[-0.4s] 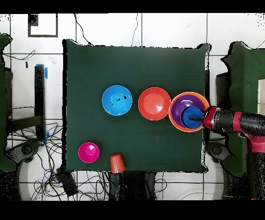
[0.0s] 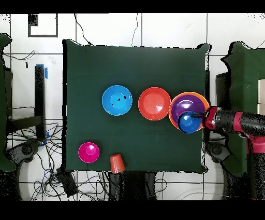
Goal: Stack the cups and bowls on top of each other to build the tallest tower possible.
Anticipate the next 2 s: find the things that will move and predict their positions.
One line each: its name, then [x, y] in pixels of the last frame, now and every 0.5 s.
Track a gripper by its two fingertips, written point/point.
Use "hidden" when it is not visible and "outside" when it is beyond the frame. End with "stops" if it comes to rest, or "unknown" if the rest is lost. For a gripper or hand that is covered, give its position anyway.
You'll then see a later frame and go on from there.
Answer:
small dark blue bowl: [190, 122] [192, 121] [194, 119] [195, 118] [196, 118]
gripper: [193, 115]/[193, 115] [194, 114]/[194, 114] [196, 111]/[196, 111] [198, 110]/[198, 110] [199, 111]/[199, 111]

